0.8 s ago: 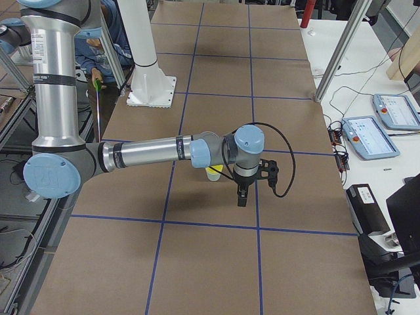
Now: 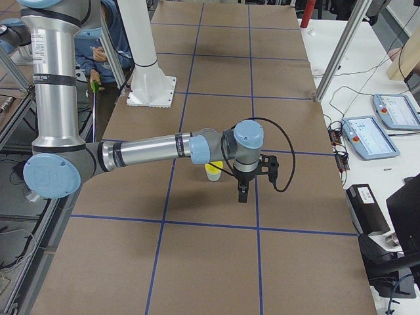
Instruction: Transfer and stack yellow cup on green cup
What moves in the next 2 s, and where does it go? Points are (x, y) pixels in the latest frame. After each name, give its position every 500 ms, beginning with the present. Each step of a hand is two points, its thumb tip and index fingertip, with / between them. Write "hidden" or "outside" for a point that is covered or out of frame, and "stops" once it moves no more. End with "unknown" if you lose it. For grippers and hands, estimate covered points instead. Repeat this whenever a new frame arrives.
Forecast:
hand on the left: (99, 83)/(94, 87) (98, 84)/(93, 88) (96, 85)/(91, 89) (94, 87)/(89, 90) (91, 89)/(86, 92)
hand on the right: (96, 48)/(91, 47) (102, 40)/(96, 40) (108, 32)/(102, 33) (110, 43)/(106, 45) (105, 91)/(104, 96)

